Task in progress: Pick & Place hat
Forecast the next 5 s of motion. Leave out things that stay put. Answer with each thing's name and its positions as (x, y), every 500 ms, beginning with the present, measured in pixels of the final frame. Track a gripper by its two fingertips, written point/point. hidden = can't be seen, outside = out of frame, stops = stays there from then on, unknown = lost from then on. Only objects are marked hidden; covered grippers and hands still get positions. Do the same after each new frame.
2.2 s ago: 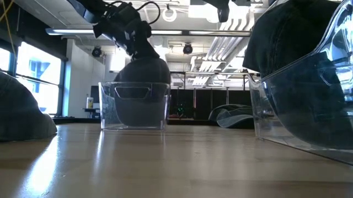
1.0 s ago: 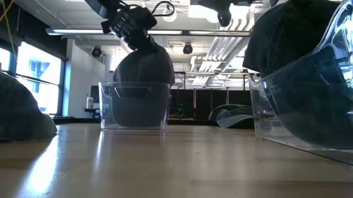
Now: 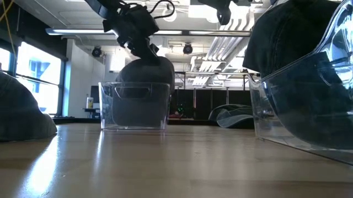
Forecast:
robot's left gripper: (161, 63)/(160, 62) (161, 65)/(158, 63) (165, 52)/(162, 46) (155, 42)/(156, 35) (151, 37)/(154, 25) (186, 8)/outside (192, 8)/outside (192, 6)/outside outside stops
robot's right gripper: outside/(197, 5) outside/(197, 5) outside/(197, 4) outside/(197, 4) (230, 24)/(234, 34) (247, 66)/(254, 73) (238, 90)/(243, 91) (239, 99)/(243, 98) (233, 105)/(235, 102) (233, 112)/(234, 109) (235, 107)/(235, 107)

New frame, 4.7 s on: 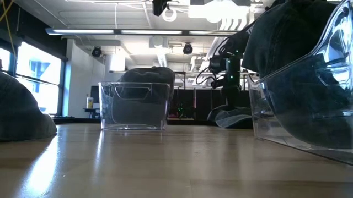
dark green baseball cap: (233, 117) (236, 106) (223, 74) (216, 50) (216, 40) (224, 22) (225, 21) (223, 12) (220, 8) stops
robot's left gripper: outside outside outside outside (216, 19)/(224, 6) (226, 4)/(226, 0) outside (224, 2)/(224, 1) outside outside outside
robot's right gripper: (232, 112)/(232, 111) (234, 91)/(234, 91) (232, 43)/(232, 43) (226, 16)/(226, 16) (223, 4)/(223, 4) outside outside/(224, 0) outside/(247, 2) outside outside outside

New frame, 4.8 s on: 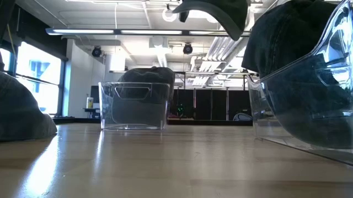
dark green baseball cap: (218, 8) (219, 8) (221, 6) (226, 4) (231, 6) hidden hidden hidden (211, 2) (216, 3) (229, 8)
robot's right gripper: outside outside/(228, 7) outside outside outside outside outside outside outside outside outside

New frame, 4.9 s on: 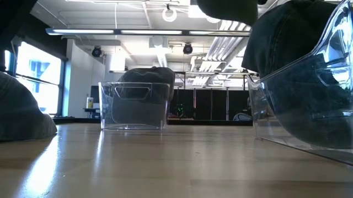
dark green baseball cap: (228, 8) (230, 5) (229, 2) hidden hidden hidden (223, 7) hidden hidden (244, 13) (234, 8)

